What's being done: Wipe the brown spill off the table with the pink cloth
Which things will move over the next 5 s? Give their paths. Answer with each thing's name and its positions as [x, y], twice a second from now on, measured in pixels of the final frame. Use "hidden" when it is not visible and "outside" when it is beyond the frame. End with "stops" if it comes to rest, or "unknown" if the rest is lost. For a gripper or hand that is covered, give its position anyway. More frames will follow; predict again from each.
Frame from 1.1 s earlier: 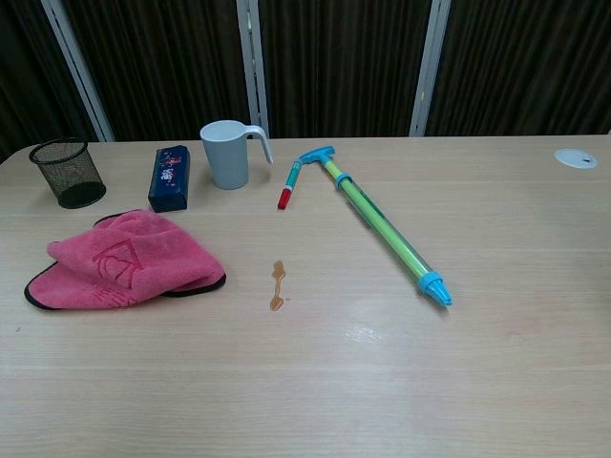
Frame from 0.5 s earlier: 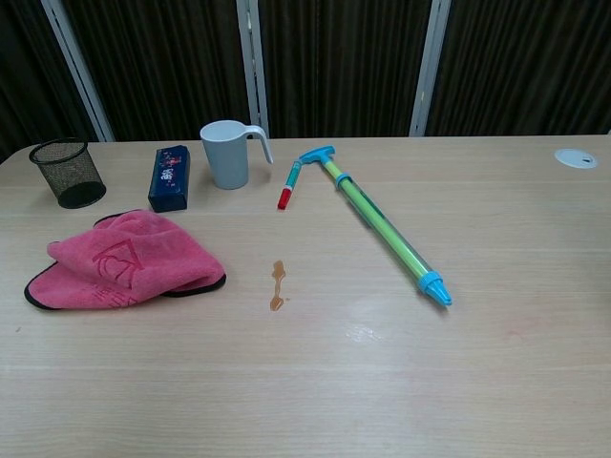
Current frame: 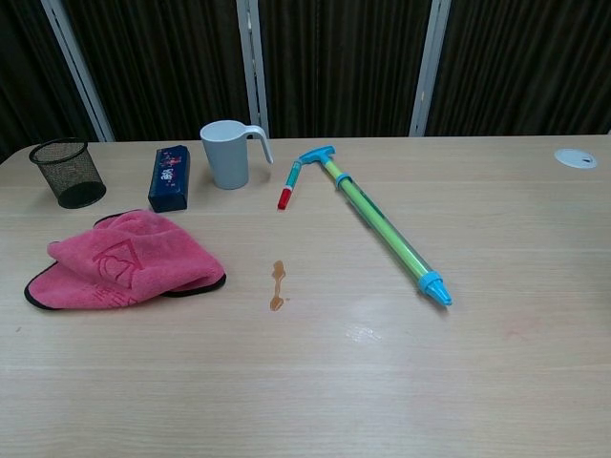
pink cloth with black trim: [127, 263] [127, 263] [128, 266] [195, 247] [307, 255] [356, 300] [286, 282] [236, 257] [249, 260] [318, 287] [246, 255]
robot's left hand: outside [60, 208] [137, 238] [177, 230] [320, 234] [356, 301] [284, 275] [218, 231] [265, 251] [343, 291] [234, 247]

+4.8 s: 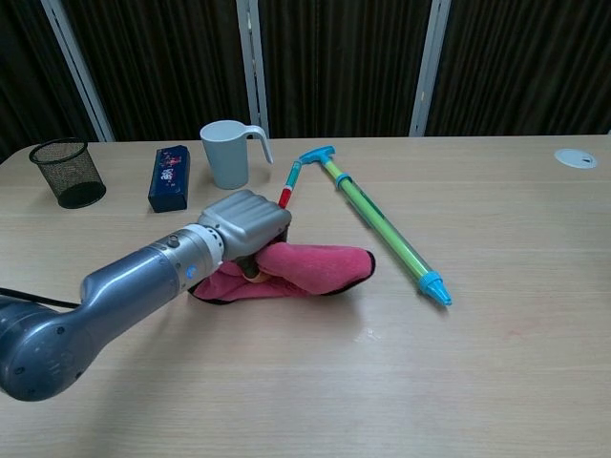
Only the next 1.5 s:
pink cloth with black trim: [281, 271] [195, 232] [128, 153] [67, 223]
robot's left hand: [279, 264] [196, 218] [137, 141] [62, 146]

